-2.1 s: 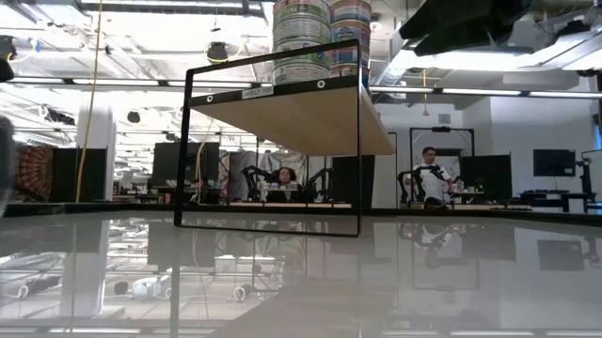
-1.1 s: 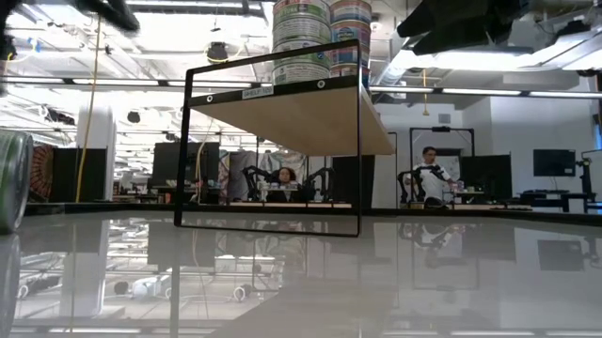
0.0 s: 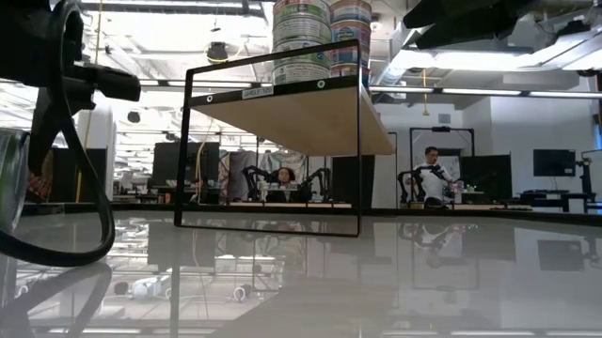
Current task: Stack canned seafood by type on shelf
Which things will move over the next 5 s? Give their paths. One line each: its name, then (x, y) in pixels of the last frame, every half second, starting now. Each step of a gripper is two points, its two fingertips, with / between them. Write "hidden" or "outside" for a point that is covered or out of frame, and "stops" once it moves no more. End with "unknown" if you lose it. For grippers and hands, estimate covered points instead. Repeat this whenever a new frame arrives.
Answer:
robot's left gripper: (24, 166)/outside outside outside outside outside outside outside outside outside (294, 8)/outside (286, 18)/outside
robot's right gripper: (404, 25)/(415, 44) (404, 24)/(415, 43) (412, 17)/(420, 38) outside outside outside outside outside outside outside outside

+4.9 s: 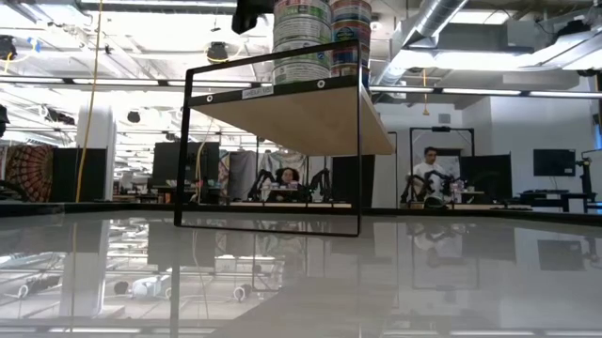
robot's left gripper: (287, 13)/outside (284, 19)/outside outside outside outside (175, 18)/outside (179, 56)/(166, 35) (170, 43)/(151, 21) (151, 55)/(127, 34) (152, 68)/(132, 49) (158, 94)/(147, 83)
robot's right gripper: outside outside outside outside outside outside/(496, 10) (499, 6)/(493, 30) (499, 7)/(493, 34) (488, 19)/(484, 46) (486, 32)/(482, 55) (486, 57)/(484, 79)

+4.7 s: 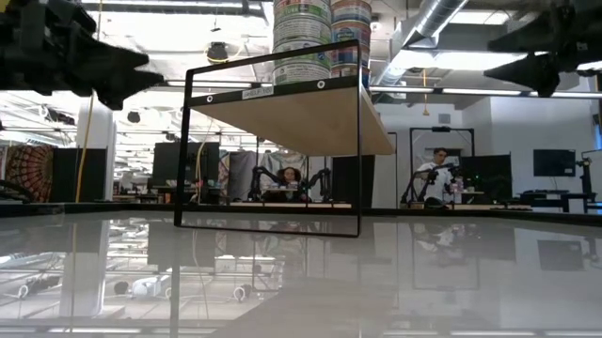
robot's left gripper: (158, 81)/(145, 67) (158, 95)/(147, 84) stops

